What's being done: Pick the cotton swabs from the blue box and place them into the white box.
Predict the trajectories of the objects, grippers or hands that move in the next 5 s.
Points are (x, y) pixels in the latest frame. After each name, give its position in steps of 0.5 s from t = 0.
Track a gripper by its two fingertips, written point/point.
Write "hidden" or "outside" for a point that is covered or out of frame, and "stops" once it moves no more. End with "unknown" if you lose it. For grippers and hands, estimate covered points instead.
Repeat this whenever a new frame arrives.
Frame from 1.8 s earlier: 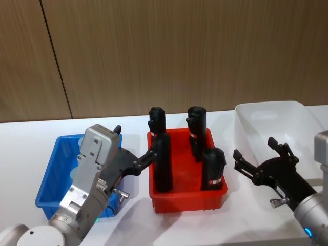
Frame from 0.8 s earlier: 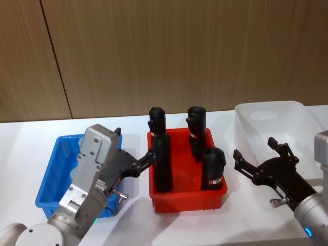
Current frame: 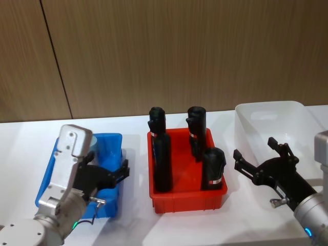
cotton swab jar with blue lid: hidden (83, 181) (83, 181) (83, 181) (83, 181) (83, 181) (84, 178) (84, 175) (94, 158) (117, 157) (140, 157)
robot's left gripper: (92, 157)/(124, 165) (76, 172)/(108, 177) (62, 180)/(94, 182) (55, 179)/(87, 181) (59, 176)/(89, 179) (64, 178)/(93, 181) (72, 178)/(91, 180) (72, 171)/(92, 173) (81, 153)/(101, 158) (103, 142)/(122, 151) (128, 142)/(145, 155)

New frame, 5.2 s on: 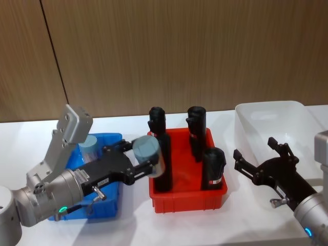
cotton swab jar with blue lid: (149, 156) (168, 167) (176, 169) (179, 170) stops
robot's left gripper: (139, 145)/(155, 159) (161, 154)/(174, 171) (169, 156)/(180, 174) (171, 156)/(182, 174) stops
robot's right gripper: (236, 151)/(269, 139) (236, 151)/(269, 139) (236, 151)/(269, 139) (232, 153)/(264, 140) (220, 164)/(249, 145) (207, 183)/(230, 157) (195, 200)/(213, 169) (186, 197)/(203, 166) (178, 191)/(195, 161) (173, 188)/(188, 162) (171, 186)/(183, 166)

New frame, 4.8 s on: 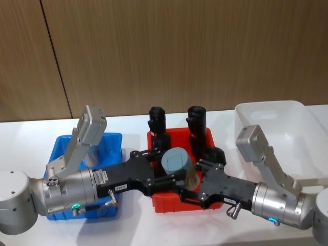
cotton swab jar with blue lid: (180, 169) (180, 169) (182, 169) (191, 165) (217, 152) (251, 134) (274, 123) (290, 139) (298, 166) stops
robot's left gripper: (172, 156)/(183, 174) (172, 157)/(183, 175) (170, 154)/(184, 178) (168, 152)/(185, 180) (168, 152)/(185, 180) (168, 152)/(185, 180) (168, 152)/(185, 180) (168, 152)/(185, 180) (168, 152)/(185, 180) (165, 150)/(184, 177) (157, 145)/(180, 169)
robot's right gripper: (171, 187)/(185, 164) (171, 186)/(183, 167) (173, 187)/(184, 168) (178, 184)/(190, 165) (204, 168)/(217, 152) (237, 148)/(253, 134) (264, 132)/(282, 123) (273, 131)/(293, 123) (272, 132)/(299, 120) (263, 136)/(291, 124) (248, 144)/(278, 132)

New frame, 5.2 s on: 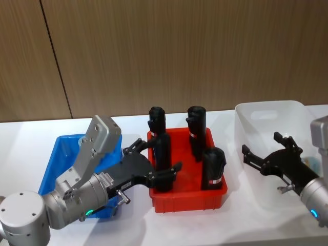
robot's left gripper: (154, 143)/(178, 166) (144, 138)/(171, 159) (131, 134)/(162, 152) (120, 131)/(153, 146) stops
robot's right gripper: (244, 147)/(274, 134) (236, 151)/(269, 139) (236, 151)/(269, 139) (236, 151)/(269, 139) (235, 151)/(268, 139) (228, 159)/(259, 145) (220, 161)/(248, 146) (209, 164)/(234, 148) (200, 167)/(225, 151) (200, 164)/(217, 153) (202, 159)/(212, 152)

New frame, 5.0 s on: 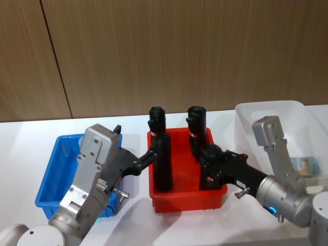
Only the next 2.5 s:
black roll of garbage bags: (210, 170) (212, 146) (237, 110) (251, 120) (265, 130) (279, 140)
robot's right gripper: (202, 159)/(212, 152) (206, 132)/(215, 126) (231, 96)/(242, 90) (259, 80)/(271, 76) (272, 90)/(283, 87) (273, 98)/(295, 93)

